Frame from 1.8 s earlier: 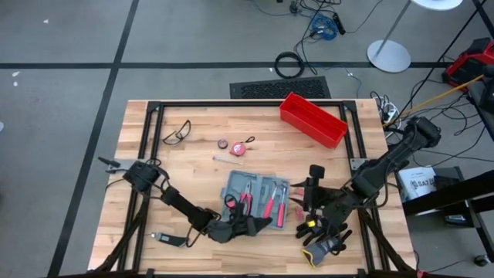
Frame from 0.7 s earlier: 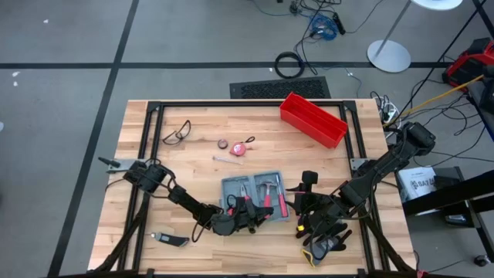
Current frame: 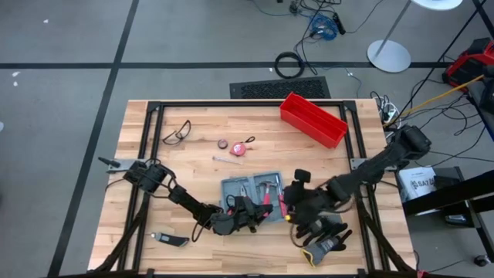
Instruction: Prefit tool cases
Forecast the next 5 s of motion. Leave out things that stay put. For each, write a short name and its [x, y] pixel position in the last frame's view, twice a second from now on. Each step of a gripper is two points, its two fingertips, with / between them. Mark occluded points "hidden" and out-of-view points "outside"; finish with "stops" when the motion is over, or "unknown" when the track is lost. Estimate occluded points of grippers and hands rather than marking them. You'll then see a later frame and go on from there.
robot's right gripper: [281, 201]/[283, 192] [272, 190]/[273, 185] [271, 190]/[272, 184] [270, 190]/[272, 183] [269, 186]/[271, 179] [267, 181]/[269, 175] [270, 187]/[271, 180] [269, 184]/[270, 177] [268, 185]/[269, 178] [270, 189]/[270, 188] [268, 185]/[268, 185]

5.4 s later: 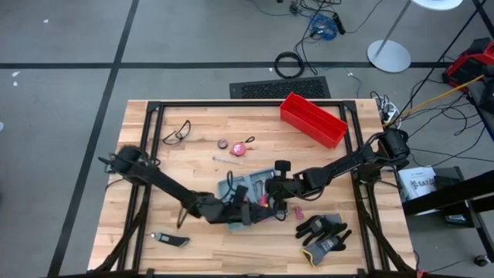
robot's left gripper: [277, 211]/[276, 212] [236, 168]/[239, 172] [235, 179]/[235, 179] [235, 182]/[235, 182] stops
robot's right gripper: [268, 184]/[268, 184] [276, 188]/[276, 188] [268, 184]/[268, 184] [268, 180]/[268, 180] [267, 178]/[267, 178] [273, 184]/[273, 184] [271, 179]/[271, 179] [268, 174]/[268, 174] [263, 174]/[263, 174] [268, 167]/[268, 167] [266, 170]/[266, 170]

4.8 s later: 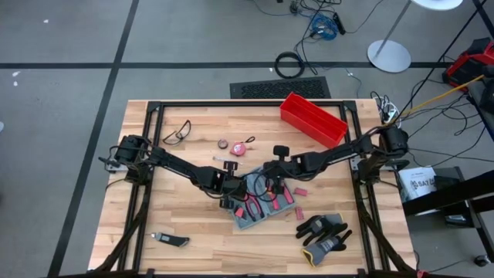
robot's left gripper: [237, 183]/[237, 183] [237, 183]/[237, 183] [238, 182]/[238, 182] [238, 182]/[238, 182] [237, 182]/[237, 182] [237, 182]/[237, 182] [237, 182]/[237, 182] [241, 176]/[241, 176] [240, 157]/[240, 157] [232, 138]/[232, 142] [236, 129]/[236, 134]
robot's right gripper: [267, 169]/[267, 169] [263, 170]/[263, 170] [262, 172]/[262, 172] [265, 179]/[265, 179] [265, 181]/[265, 181] [266, 183]/[266, 183] [265, 186]/[265, 186] [260, 176]/[260, 176] [283, 172]/[283, 172] [302, 183]/[304, 176] [300, 196]/[303, 188]

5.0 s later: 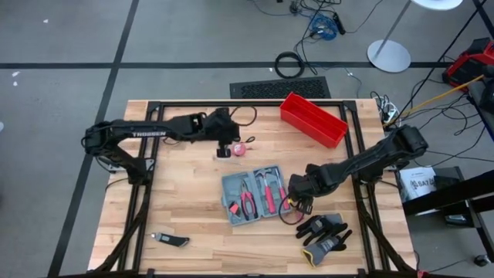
open grey tool case: [255, 195] [255, 195] [252, 194] [248, 193] [244, 192] stops
pink-handled hammer: [267, 192] [267, 192] [263, 191] [259, 190] [255, 189] stops
pink bit holder: [299, 213] hidden hidden hidden hidden hidden hidden hidden [266, 206] [266, 206] hidden
robot's left gripper: [236, 129]/[236, 134] [238, 123]/[238, 128] [236, 121]/[237, 126] [234, 117]/[235, 122] [221, 128]/[222, 132] [223, 161]/[222, 165] [226, 161]/[225, 166] [226, 165]/[226, 169] [227, 166]/[227, 170] stops
robot's right gripper: [300, 196]/[303, 188] [296, 216]/[301, 211] [296, 217]/[301, 213] [289, 210]/[291, 208] [270, 202]/[271, 201] [263, 206]/[265, 204] [265, 204]/[267, 203] [264, 205]/[267, 204] [262, 205]/[269, 201] [260, 203]/[260, 203] [265, 205]/[265, 205]

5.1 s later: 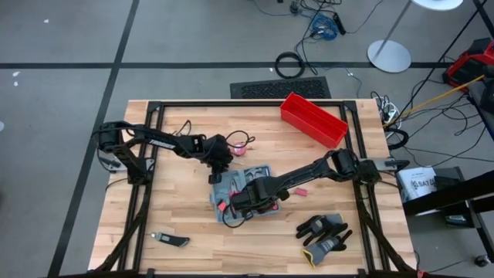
robot's right gripper: [264, 207]/[264, 207] [264, 203]/[264, 203] [264, 205]/[264, 205] [261, 197]/[261, 197] [263, 203]/[263, 203] [267, 203]/[267, 203] [280, 187]/[280, 187] [303, 190]/[306, 187] [303, 192]/[308, 184] [311, 191]/[313, 187] [302, 187]/[305, 181]

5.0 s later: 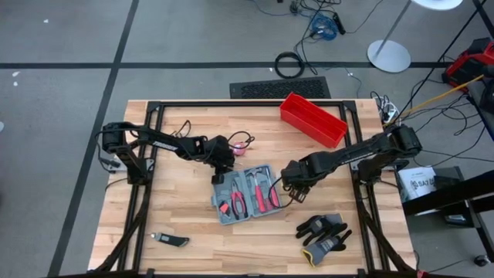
pink bit holder: hidden hidden hidden hidden [295, 179] [289, 184] [286, 185] [286, 185] hidden hidden hidden
robot's left gripper: [233, 167]/[233, 171] [233, 167]/[233, 171] [234, 166]/[234, 170] [235, 165]/[234, 169] [237, 164]/[236, 168] [238, 162]/[238, 166] [258, 149]/[258, 154] [281, 169]/[281, 174] [287, 181]/[288, 186] [285, 185]/[286, 188] [288, 187]/[288, 187]
robot's right gripper: [302, 187]/[305, 181] [296, 190]/[301, 182] [291, 188]/[292, 187] [280, 198]/[281, 197] [296, 182]/[296, 181] [294, 183]/[294, 181] [281, 190]/[283, 181] [301, 193]/[306, 180] [300, 206]/[303, 194] [298, 214]/[300, 202] [298, 213]/[301, 201]

